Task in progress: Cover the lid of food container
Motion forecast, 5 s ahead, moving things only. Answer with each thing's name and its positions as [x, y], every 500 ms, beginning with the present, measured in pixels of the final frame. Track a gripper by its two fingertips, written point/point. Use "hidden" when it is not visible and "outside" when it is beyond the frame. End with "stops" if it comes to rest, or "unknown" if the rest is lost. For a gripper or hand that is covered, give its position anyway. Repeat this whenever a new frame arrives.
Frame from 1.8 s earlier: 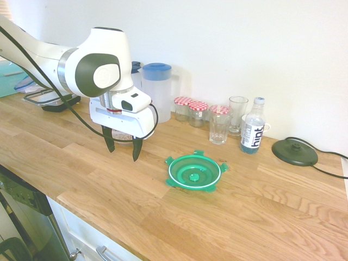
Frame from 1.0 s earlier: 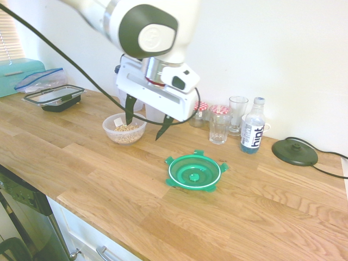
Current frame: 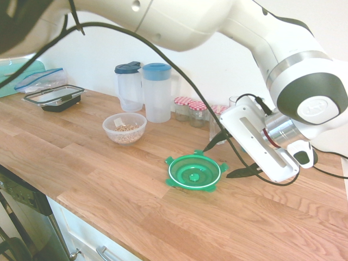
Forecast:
green lid with white handle: [195, 172] [194, 173] [194, 173] [194, 173] [192, 172] [192, 166] [195, 144] [190, 113] [181, 91] [157, 85] [142, 90]
gripper: [227, 176]/[207, 153] [220, 184]/[203, 162] [214, 181]/[199, 160] [208, 183]/[198, 167] [206, 185]/[201, 177] [203, 182]/[203, 181] [213, 142]/[213, 142] [217, 102]/[217, 102] [195, 75]/[195, 75] [161, 65]/[161, 65] [133, 73]/[133, 73]

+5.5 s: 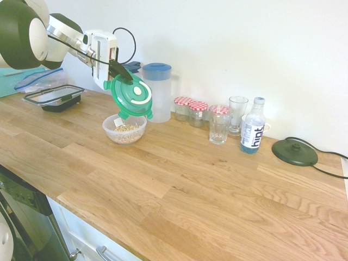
green lid with white handle: [132, 95] [129, 102] [126, 107] [125, 107] [123, 106] [121, 108] [119, 111] [119, 113] [118, 117] stops
gripper: [130, 79]/[130, 79] [127, 87]/[127, 87] [124, 92]/[124, 92] [123, 94]/[123, 94] [120, 90]/[120, 90] [119, 93]/[119, 93] [116, 94]/[116, 94] [113, 93]/[112, 101] [107, 91]/[103, 106] [98, 84]/[92, 99] [96, 78]/[82, 85]

